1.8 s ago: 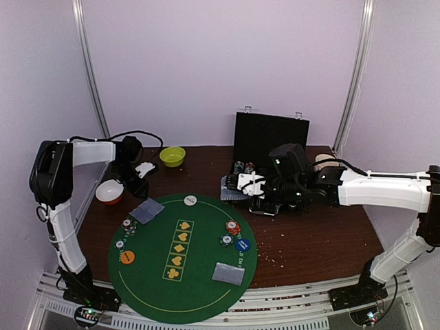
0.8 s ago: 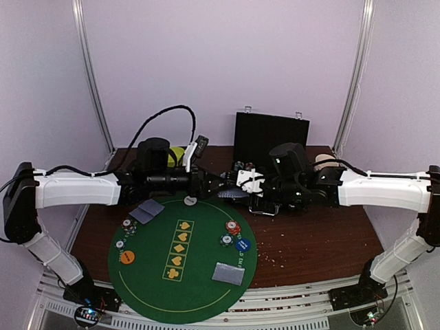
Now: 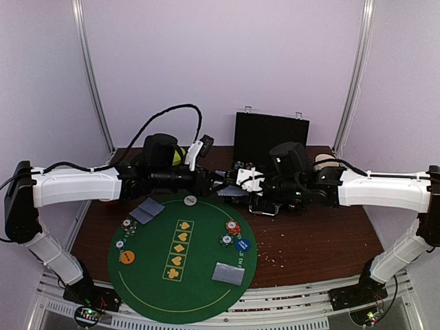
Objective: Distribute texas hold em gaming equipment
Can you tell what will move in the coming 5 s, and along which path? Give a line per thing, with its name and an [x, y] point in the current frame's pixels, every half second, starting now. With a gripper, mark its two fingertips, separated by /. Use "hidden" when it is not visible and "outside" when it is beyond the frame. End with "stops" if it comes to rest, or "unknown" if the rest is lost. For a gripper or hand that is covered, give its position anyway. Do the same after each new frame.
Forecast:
deck of blue-backed cards: [233, 186] [233, 186] [237, 184] [243, 180] [248, 177] [252, 177] [254, 177] [254, 177] [254, 179] [253, 181] [237, 190]
blue-backed playing card: [230, 182] [228, 183] [222, 195] [214, 212] [207, 236] [228, 270] [229, 276] [228, 278] stops
left gripper: [227, 184]/[227, 181] [222, 180]/[222, 178] [214, 191]/[214, 189] [204, 207]/[204, 205] [196, 229]/[196, 227] [219, 262]/[219, 260] [222, 269]/[222, 267] [218, 273]/[218, 270] [220, 273]/[220, 270] [219, 247]/[217, 243] [225, 202]/[221, 197]
right gripper: [226, 177]/[231, 190] [226, 177]/[231, 190] [230, 175]/[235, 187] [236, 171]/[240, 183] [242, 167]/[246, 179] [246, 167]/[250, 179] [247, 167]/[252, 179] [247, 168]/[252, 180] [247, 169]/[252, 181] [246, 172]/[250, 184] [230, 181]/[235, 193]

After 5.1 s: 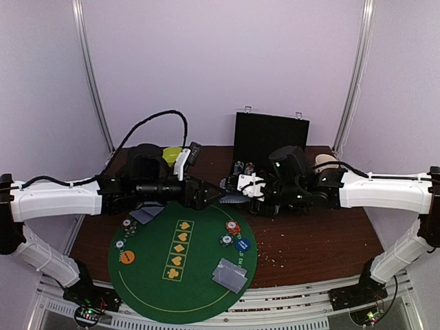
deck of blue-backed cards: [234, 192] [228, 193] [227, 192] [226, 192] [227, 192] [232, 190] [239, 186] [242, 186] stops
ten of diamonds card: hidden hidden [224, 188] [223, 188] [221, 187] [206, 190] [163, 212] [153, 254] [155, 271] [161, 275] [165, 279]
left gripper: [225, 195]/[222, 189] [228, 193]/[224, 186] [224, 191]/[222, 185] [217, 188]/[217, 184] [214, 184]/[214, 181] [198, 184]/[199, 182] [157, 204]/[159, 202] [149, 248]/[152, 247] [157, 268]/[160, 267] [166, 276]/[169, 275] [178, 282]/[183, 280]
right gripper: [227, 183]/[232, 195] [220, 184]/[225, 196] [219, 183]/[224, 195] [219, 184]/[223, 195] [219, 184]/[224, 195] [224, 182]/[229, 193] [232, 178]/[237, 189] [235, 177]/[239, 189] stops

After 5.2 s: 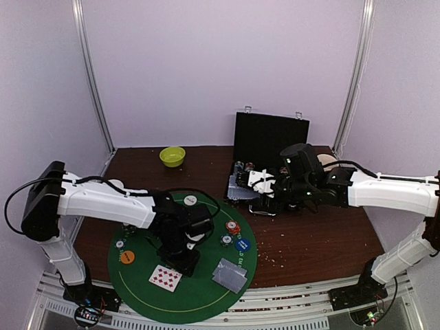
left gripper: [186, 276]/[191, 275] [143, 268]/[148, 265] [146, 274]/[151, 272] [150, 280]/[154, 277] [156, 280]/[160, 277] [166, 272]/[171, 270] [176, 265]/[181, 263] [177, 270]/[181, 269] [175, 276]/[179, 275] [171, 271]/[176, 270] [164, 269]/[169, 268]

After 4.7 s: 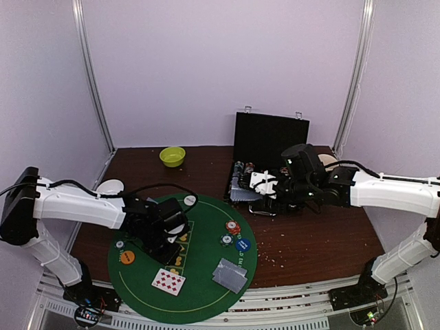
deck of blue-backed cards: [246, 189] [246, 189] [246, 189] [246, 188] [244, 185] [239, 190] [237, 191] [236, 190] [236, 190] [243, 190] [243, 190]
four of clubs card: hidden hidden hidden hidden hidden hidden [232, 185] [231, 187] [228, 184] [193, 181] [146, 234]
left gripper: [169, 265]/[174, 264] [160, 273]/[165, 271] [160, 276]/[164, 275] [163, 272]/[167, 271] [194, 234]/[199, 230] [228, 199]/[224, 192] [229, 188]/[228, 184] [228, 191]/[228, 188] [222, 187]/[222, 184] [186, 184]/[186, 181] [141, 236]/[144, 235]
right gripper: [239, 180]/[243, 192] [239, 180]/[243, 192] [239, 180]/[243, 192] [239, 179]/[243, 191] [237, 177]/[241, 189] [232, 180]/[236, 192] [230, 180]/[234, 193] [230, 180]/[234, 192] [230, 180]/[234, 192] [235, 181]/[240, 192] [235, 181]/[240, 193]

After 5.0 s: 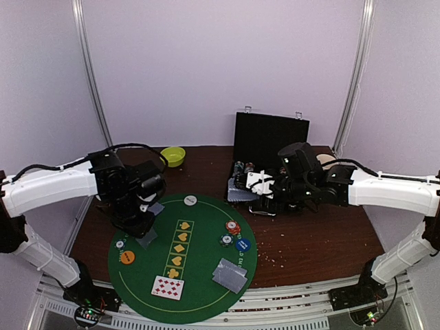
four of clubs card: [145, 235] [152, 247] [162, 257] [170, 265] [170, 266] [170, 268] stops
left gripper: [140, 238]/[143, 237] [160, 253]/[165, 252] [177, 262]/[182, 261] [186, 266]/[191, 264] [163, 248]/[167, 246] [162, 255]/[166, 253] [161, 260]/[166, 259] [149, 264]/[154, 263] [144, 267]/[149, 265] [147, 268]/[152, 266] [150, 269]/[155, 267]

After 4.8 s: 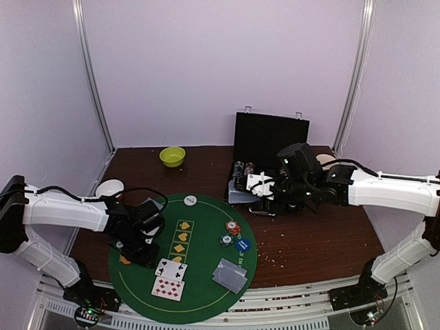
deck of blue-backed cards: [243, 192] [243, 192] [243, 193] [240, 195] [235, 198] [234, 198] [234, 197] [235, 197] [239, 195] stops
blue-backed picture card: hidden hidden hidden hidden hidden hidden [231, 197] [224, 197] [179, 213] [149, 229] [158, 237]
left gripper: [148, 268]/[153, 267] [152, 269]/[157, 267] [156, 268]/[161, 266] [193, 220]/[195, 216] [228, 194]/[225, 188] [226, 195]/[225, 190] [221, 193]/[221, 190] [212, 194]/[212, 191] [169, 209]/[171, 207] [148, 227]/[152, 226] [165, 237]/[169, 235]
right gripper: [236, 183]/[241, 195] [236, 183]/[241, 195] [236, 184]/[241, 195] [232, 185]/[237, 197] [228, 187]/[233, 200] [228, 187]/[232, 200] [228, 187]/[232, 200] [228, 187]/[233, 200] [230, 185]/[236, 197] stops

